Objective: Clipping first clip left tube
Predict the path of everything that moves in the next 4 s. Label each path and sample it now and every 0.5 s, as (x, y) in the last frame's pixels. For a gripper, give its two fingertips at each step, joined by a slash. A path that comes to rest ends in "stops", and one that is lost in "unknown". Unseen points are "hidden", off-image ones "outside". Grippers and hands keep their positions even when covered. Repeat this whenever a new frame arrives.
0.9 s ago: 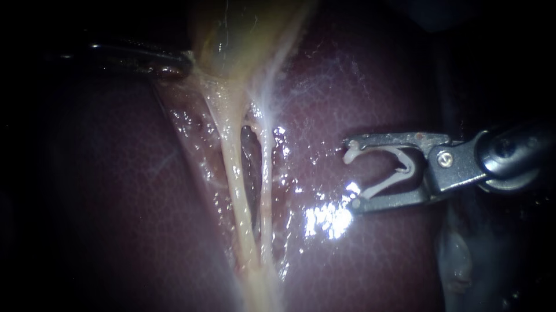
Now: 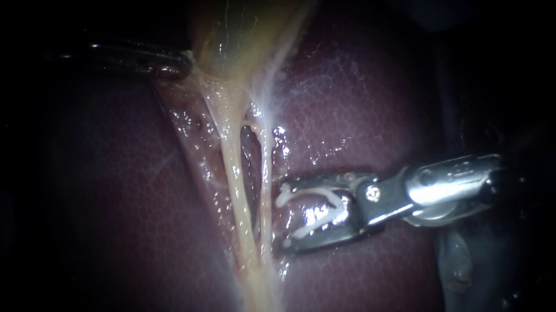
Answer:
white surgical clip: (310, 210) (296, 212) (281, 215) (265, 222) (248, 229) (237, 233) (231, 235) (226, 238) (228, 241)
yellowish tube: (238, 194) (238, 194) (238, 194) (234, 195) (230, 196) stops
right gripper: (278, 186)/(285, 247) (266, 190)/(270, 245) (254, 194)/(255, 244) (235, 202)/(238, 250) (217, 211)/(220, 257) (205, 216)/(209, 262) (199, 220)/(203, 266) (194, 224)/(198, 270) (197, 229)/(200, 273)

